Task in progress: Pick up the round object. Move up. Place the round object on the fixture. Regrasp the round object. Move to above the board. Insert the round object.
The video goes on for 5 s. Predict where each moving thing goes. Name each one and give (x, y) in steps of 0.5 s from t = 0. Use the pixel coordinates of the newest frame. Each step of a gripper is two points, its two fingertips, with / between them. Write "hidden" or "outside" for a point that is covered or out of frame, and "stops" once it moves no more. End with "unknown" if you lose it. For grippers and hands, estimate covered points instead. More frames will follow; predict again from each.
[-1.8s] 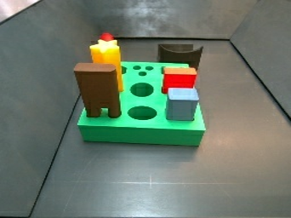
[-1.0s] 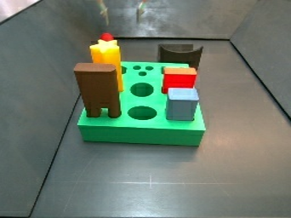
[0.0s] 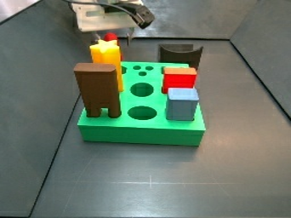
red cylinder: (113, 46) (117, 47) (117, 47) (118, 45) (117, 38) (116, 26) (115, 12) (114, 2) (121, 1) (134, 2) (151, 1)
gripper: (128, 47)/(105, 49) (125, 52)/(111, 54) (124, 52)/(113, 54) (123, 52)/(113, 53) (123, 42)/(113, 43) (123, 31)/(112, 32) (122, 17)/(110, 18) outside/(108, 1) (133, 0)/(119, 1) (147, 1)/(133, 2) (161, 2)/(146, 2)

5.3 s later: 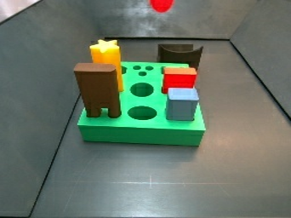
red cylinder: (162, 1) (175, 0) (178, 10) (181, 20) (183, 30) (183, 39) stops
gripper: (169, 4)/(155, 5) (182, 5)/(167, 7) (193, 6)/(179, 7) (190, 19)/(177, 19) (188, 45)/(176, 44) (188, 50)/(176, 49) (197, 48)/(169, 47) (202, 27)/(172, 27) (209, 9)/(176, 7) outside outside

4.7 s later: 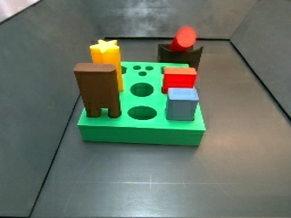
red cylinder: (182, 41) (182, 41) (182, 41) (182, 41) (182, 41) (182, 41) (182, 41) (182, 41) (184, 34) (189, 20) hidden
gripper: outside outside outside outside outside outside (205, 13)/(173, 14) (201, 38)/(171, 39) (193, 42)/(180, 43) (200, 15)/(186, 15) outside

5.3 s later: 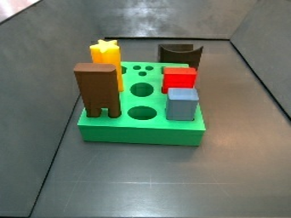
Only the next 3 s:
red cylinder: hidden hidden (159, 1) (143, 7) (157, 23) (151, 43) (140, 63)
gripper: outside outside outside outside outside (159, 30)/(138, 26) (150, 56)/(132, 52)

